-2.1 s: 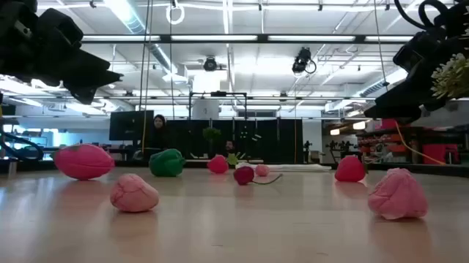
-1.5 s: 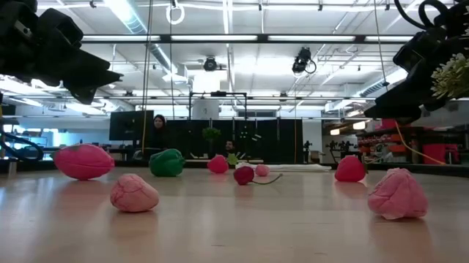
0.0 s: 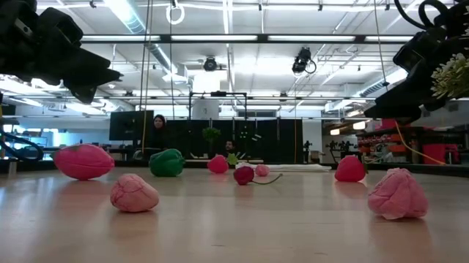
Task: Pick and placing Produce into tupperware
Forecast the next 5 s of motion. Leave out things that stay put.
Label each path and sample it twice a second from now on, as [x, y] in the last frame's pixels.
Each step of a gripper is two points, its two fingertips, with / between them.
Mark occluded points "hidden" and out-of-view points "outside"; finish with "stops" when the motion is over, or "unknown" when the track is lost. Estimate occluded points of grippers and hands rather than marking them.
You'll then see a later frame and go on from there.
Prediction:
robot's left gripper: [117, 76]/[109, 65] [117, 78]/[109, 66] [116, 79]/[109, 65] [116, 80]/[110, 65] [122, 80]/[118, 68] [128, 27]/[126, 16] [113, 97]/[111, 91] [111, 117]/[105, 106] [100, 144]/[86, 138] [84, 165]/[60, 163] [87, 178]/[63, 179]

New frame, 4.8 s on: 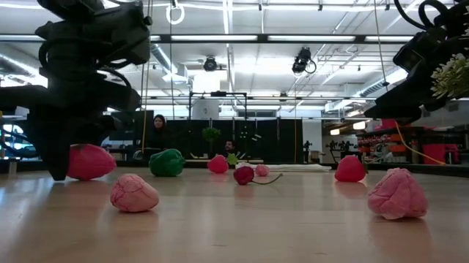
green bell pepper: [167, 163] [167, 163] [167, 163] [167, 163] [167, 163] [167, 163] [167, 163] [167, 163] [167, 163] [167, 163] [153, 157]
robot's left gripper: [85, 178]/[61, 179] [90, 178]/[67, 179] [90, 178]/[74, 178] [74, 178]/[59, 171] [23, 122]/outside outside outside [120, 111]/[109, 110] [172, 113]/[164, 116] [177, 148]/[170, 155] [173, 161]/[169, 168]

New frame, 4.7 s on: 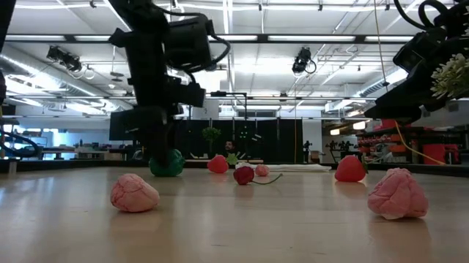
green bell pepper: [167, 163] [144, 153] [121, 143] hidden hidden hidden hidden hidden hidden hidden hidden
robot's left gripper: [173, 159]/[165, 167] [172, 161]/[168, 167] [130, 145]/[121, 149] outside outside outside outside [141, 102]/[139, 100] [199, 116]/[202, 116] [237, 144]/[242, 146] [235, 150]/[240, 157]

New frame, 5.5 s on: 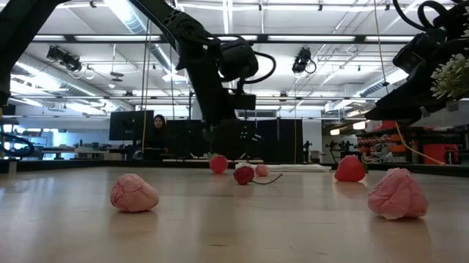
red strawberry with green leaves: [218, 164] [221, 164] [223, 164] [226, 164] [229, 164] [230, 164] [230, 164] [222, 164] [180, 164] [137, 164] [134, 166]
robot's left gripper: [230, 152]/[234, 159] [215, 156]/[211, 165] [219, 155]/[217, 164] [224, 155]/[225, 162] [230, 156]/[229, 163] [232, 156]/[232, 162] [234, 167]/[234, 174] [231, 173]/[235, 177] [190, 155]/[193, 157] [124, 138]/[120, 140] [146, 133]/[139, 139]

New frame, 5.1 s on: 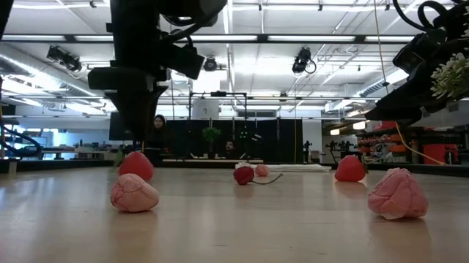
robot's left gripper: [147, 133]/[141, 140] [171, 135]/[166, 140] [165, 141]/[159, 143] [139, 139]/[122, 142] [119, 154]/[102, 162] [125, 156]/[111, 164] [122, 158]/[112, 163] [113, 159]/[105, 163] [132, 143]/[124, 146] [117, 148]/[108, 151] [116, 149]/[110, 151]

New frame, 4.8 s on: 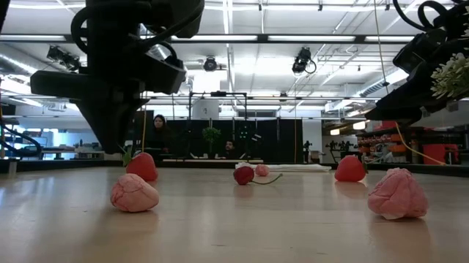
red strawberry with green leaves: [140, 166] [118, 151] [70, 102] hidden hidden hidden hidden hidden hidden hidden hidden
robot's left gripper: [116, 148]/[109, 152] [108, 147]/[107, 147] outside outside outside outside [4, 40]/outside [59, 53]/[56, 50] [86, 54]/[85, 52] [113, 39]/[113, 40] [128, 15]/[128, 14]
robot's right gripper: [377, 105]/[366, 117] [377, 105]/[366, 117] [377, 105]/[366, 117] [377, 106]/[366, 117] [377, 105]/[366, 117] [377, 105]/[366, 117] [377, 105]/[366, 117] [377, 106]/[366, 117] [349, 57]/[349, 79] [342, 8]/[338, 36] [301, 37]/[303, 53]

